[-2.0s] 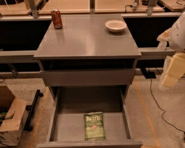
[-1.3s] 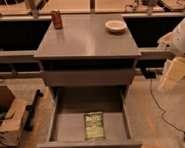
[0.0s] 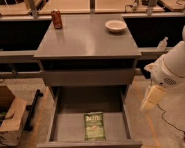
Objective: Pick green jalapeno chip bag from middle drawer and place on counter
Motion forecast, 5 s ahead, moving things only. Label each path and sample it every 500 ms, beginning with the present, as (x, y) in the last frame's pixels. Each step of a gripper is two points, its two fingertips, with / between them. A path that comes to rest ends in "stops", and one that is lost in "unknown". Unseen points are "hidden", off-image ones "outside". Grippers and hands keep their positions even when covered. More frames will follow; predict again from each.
robot gripper with cream fingers: (144, 112)/(142, 108) (131, 124)/(129, 121) (126, 126)/(124, 124) (121, 127)/(120, 124) (115, 127)/(114, 124) (109, 127)/(108, 125) (103, 127)/(101, 125) (99, 129)/(98, 126) (95, 129)/(93, 127) (92, 131)/(91, 128) (88, 133)/(88, 130)

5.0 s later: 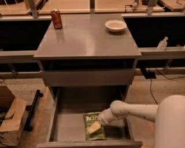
green jalapeno chip bag: (95, 127) (93, 128) (88, 130) (87, 131) (90, 129) (94, 126) (101, 120) (110, 108) (112, 106) (113, 102) (117, 88)
robot gripper with cream fingers: (88, 133)/(88, 130) (89, 132)/(88, 129) (90, 129)/(90, 127) (89, 129)/(89, 127) (92, 125)/(92, 124) (97, 120)/(96, 119) (105, 113)/(104, 112) (114, 102)/(113, 100) (116, 99)/(116, 97) (117, 95)/(116, 93) (120, 80)/(119, 78)

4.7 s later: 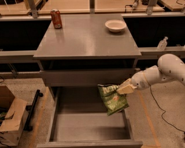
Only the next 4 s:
green jalapeno chip bag: (113, 99) (119, 82) (117, 64) (113, 52) (114, 52) (111, 42) (107, 35) (103, 33) (101, 38)
robot gripper with cream fingers: (117, 92)/(117, 90) (121, 74)/(121, 72) (118, 55)/(117, 53) (113, 42)/(112, 40) (114, 43)/(113, 41) (112, 34)/(111, 32) (109, 27)/(108, 26) (104, 26)/(103, 24) (99, 33)/(97, 30)

